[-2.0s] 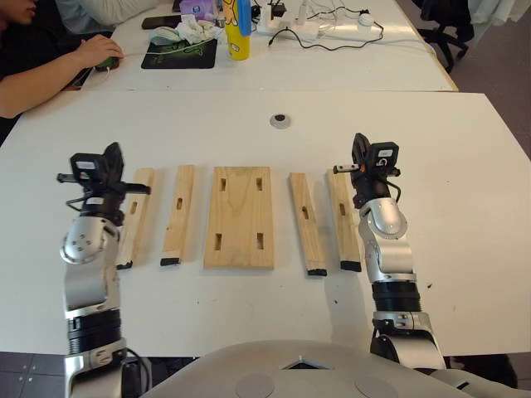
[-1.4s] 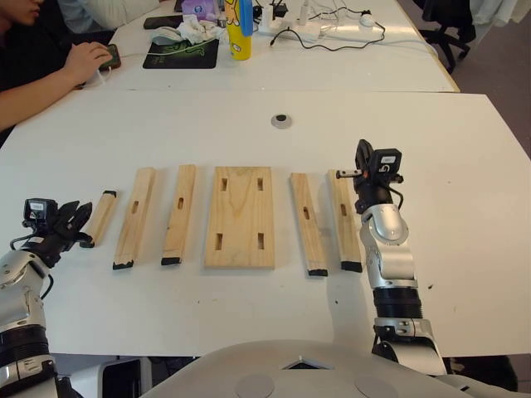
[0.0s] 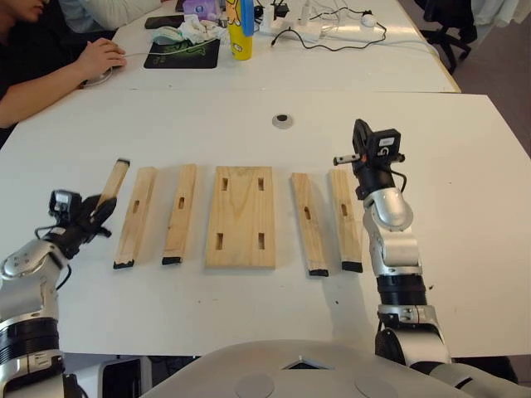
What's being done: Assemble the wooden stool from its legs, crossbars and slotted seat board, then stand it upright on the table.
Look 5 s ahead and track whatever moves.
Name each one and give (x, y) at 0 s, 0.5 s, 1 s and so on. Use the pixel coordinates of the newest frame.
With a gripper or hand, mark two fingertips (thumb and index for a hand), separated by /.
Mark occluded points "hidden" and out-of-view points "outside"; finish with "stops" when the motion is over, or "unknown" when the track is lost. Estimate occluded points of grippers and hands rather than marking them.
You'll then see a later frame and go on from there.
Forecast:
short wooden crossbar: (111, 187) (244, 123) (258, 123) (265, 127) (268, 122) (281, 128) (304, 161) (326, 194) stops
slotted wooden leg: (308, 223) (308, 223) (308, 223) (308, 223) (308, 223) (308, 223) (308, 223) (308, 223) (310, 222) (318, 221) (323, 219)
left gripper: (100, 195)/(116, 198) (229, 133)/(244, 141) (243, 132)/(258, 140) (250, 136)/(265, 145) (244, 134)/(262, 144) (221, 132)/(240, 142) (186, 135)/(197, 140) (150, 138)/(154, 138) (152, 138)/(156, 138) (153, 135)/(158, 135) (154, 131)/(158, 131)
right gripper: (357, 119)/(361, 119) (263, 102)/(267, 108) (269, 100)/(275, 107) (274, 95)/(280, 99) (283, 89)/(289, 88) (302, 95)/(308, 92) (322, 132)/(330, 129) (343, 169)/(351, 165) (339, 173)/(348, 168) (335, 181)/(343, 176) (330, 179)/(340, 174)
person's hand: (110, 46)/(125, 52) (105, 46)/(119, 51) (100, 40)/(114, 42) (107, 48)/(121, 52) (107, 47)/(122, 51) (108, 48)/(123, 53) stops

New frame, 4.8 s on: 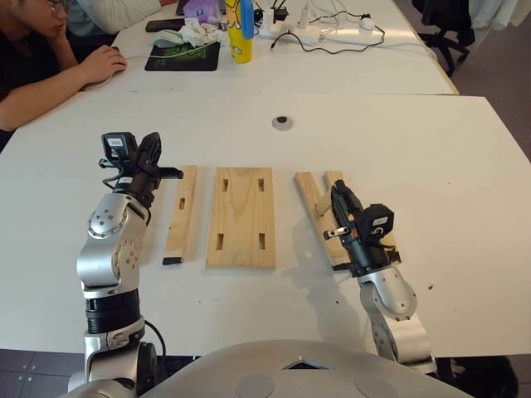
short wooden crossbar: (329, 197) (330, 193) (331, 190) (332, 189) (331, 189) (330, 189) (329, 189) (324, 181) (316, 170) (296, 147) (289, 144)
slotted wooden leg: (323, 220) (323, 219) (323, 218) (323, 218) (323, 218) (323, 218) (323, 218) (318, 208) (308, 193) (273, 158) (258, 142)
left gripper: (154, 133)/(158, 133) (154, 129)/(158, 129) (153, 133)/(158, 133) (152, 145)/(156, 144) (151, 150)/(156, 149) (151, 154)/(155, 153) (150, 158)/(154, 158) (151, 157)/(155, 157) (163, 154)/(167, 155) (220, 146)/(219, 152) (244, 141)/(241, 150)
right gripper: (333, 186)/(340, 181) (326, 169)/(341, 164) (351, 142)/(369, 138) (396, 108)/(416, 106) (380, 138)/(400, 133) (349, 184)/(367, 175) (318, 230)/(334, 217) (313, 220)/(331, 208) (304, 206)/(323, 195) (278, 181)/(297, 164) (266, 170)/(287, 154)

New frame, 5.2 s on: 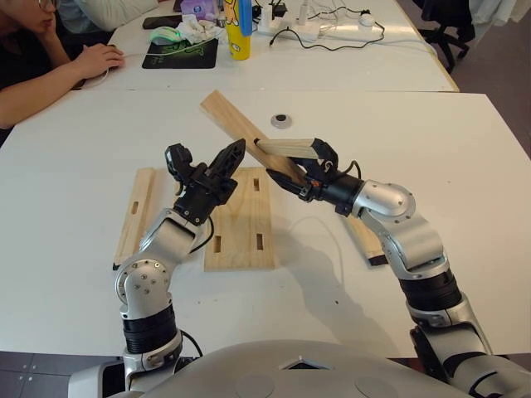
short wooden crossbar: (290, 148) (285, 154) (286, 157) (282, 160) (274, 164) (272, 166) (268, 170) (270, 169) (268, 177) (264, 174) (260, 171)
slotted wooden leg: (257, 142) (251, 149) (251, 159) (248, 167) (244, 174) (242, 175) (241, 173) (246, 176) (244, 184) (242, 181) (238, 178)
left gripper: (244, 139)/(241, 149) (237, 133)/(232, 148) (232, 133)/(228, 146) (226, 138)/(223, 150) (220, 147)/(218, 156) (218, 148)/(216, 157) (216, 146)/(213, 156) (227, 152)/(224, 161) (227, 160)/(224, 168) (227, 156)/(224, 165) (223, 155)/(220, 164)
right gripper: (265, 169)/(287, 155) (262, 176)/(283, 162) (261, 185)/(279, 168) (258, 184)/(275, 162) (253, 176)/(269, 149) (255, 168)/(267, 146) (261, 161)/(265, 153) (263, 161)/(266, 152) (261, 169)/(265, 161) (256, 166)/(259, 158) (248, 163)/(252, 154)

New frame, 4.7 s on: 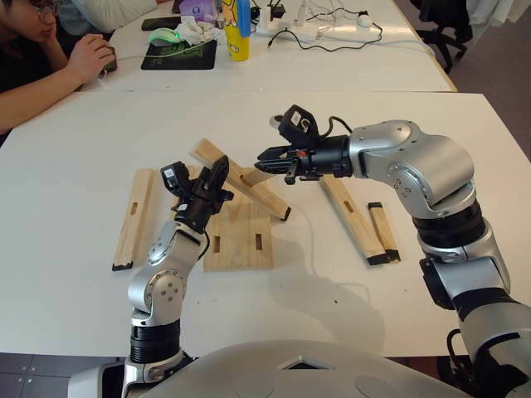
short wooden crossbar: (263, 172) (257, 171) (252, 169) (250, 166) (251, 163) (248, 158) (249, 159) (263, 76) (262, 106) (251, 118) (239, 113)
slotted wooden leg: (241, 179) (236, 178) (232, 177) (240, 178) (257, 182) (256, 180) (255, 180) (253, 175) (267, 168) (238, 157) (217, 154)
slotted wooden seat board: (239, 218) (236, 218) (233, 217) (231, 217) (231, 217) (231, 217) (231, 217) (231, 217) (231, 217) (223, 217) (217, 216)
left gripper: (227, 155)/(224, 164) (221, 155)/(218, 164) (215, 155)/(212, 163) (224, 157)/(220, 165) (242, 160)/(238, 167) (240, 158)/(236, 167) (239, 159)/(235, 167) (238, 150)/(234, 159) (255, 140)/(249, 148) (228, 131)/(221, 139) (205, 130)/(198, 138)
right gripper: (254, 165)/(257, 157) (245, 162)/(248, 153) (236, 158)/(239, 149) (225, 155)/(229, 144) (212, 152)/(219, 139) (230, 148)/(239, 134) (231, 142)/(239, 133) (262, 44)/(269, 43) (264, 78)/(270, 75) (257, 96)/(262, 90) (248, 95)/(251, 83)
person's hand: (99, 41)/(112, 48) (102, 46)/(115, 52) (105, 50)/(119, 56) (107, 50)/(121, 56) (108, 47)/(123, 55) (103, 45)/(117, 51) (104, 46)/(118, 51) (104, 40)/(119, 45) (105, 44)/(120, 50) stops

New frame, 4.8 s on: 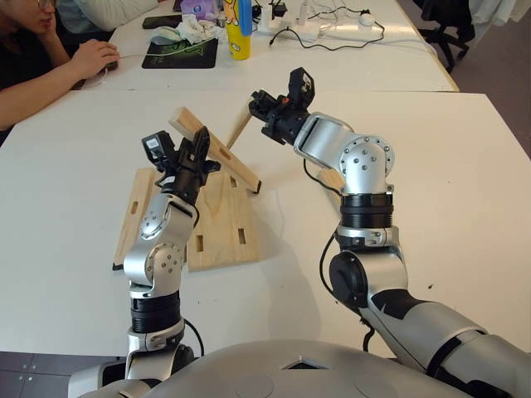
short wooden crossbar: (241, 123) (236, 97) (231, 72) (241, 138) (251, 148) (247, 151) (245, 154) (246, 158) (240, 160) (237, 159) (246, 163)
slotted wooden leg: (216, 150) (219, 159) (222, 167) (231, 173) (233, 175) (234, 177) (235, 179) (234, 180) stops
left gripper: (206, 127)/(198, 134) (203, 136)/(198, 145) (201, 145)/(198, 155) (211, 150)/(207, 160) (212, 153)/(209, 162) (213, 154)/(210, 163) (212, 156)/(209, 165) (212, 158)/(208, 167) (211, 160)/(208, 169) stops
right gripper: (249, 104)/(253, 95) (248, 80)/(249, 64) (246, 55)/(245, 32) (251, 125)/(252, 112) (261, 135)/(261, 124) (256, 139)/(257, 128) (254, 144)/(256, 133) (255, 149)/(257, 139) (243, 152)/(247, 141) (236, 154)/(242, 143) (249, 163)/(256, 153)

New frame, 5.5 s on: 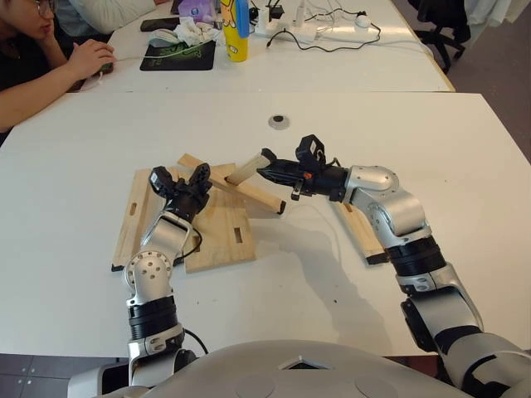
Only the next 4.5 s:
short wooden crossbar: (251, 167) (241, 161) (241, 163) (257, 155) (267, 157) (267, 157) (267, 157) (270, 157) (287, 162) (314, 173)
slotted wooden leg: (231, 183) (231, 183) (230, 184) (234, 183) (239, 182) (242, 182) stops
left gripper: (207, 163)/(203, 172) (207, 163)/(203, 172) (206, 164)/(202, 173) (215, 162)/(212, 171) (221, 161)/(218, 170) stops
right gripper: (256, 170)/(265, 162) (246, 163)/(252, 152) (246, 165)/(253, 154) (250, 203)/(253, 198) (250, 201)/(254, 198) (255, 172)/(263, 172) (260, 143)/(271, 146) (253, 161)/(262, 161) (283, 170)/(293, 163) (313, 176)/(321, 161)

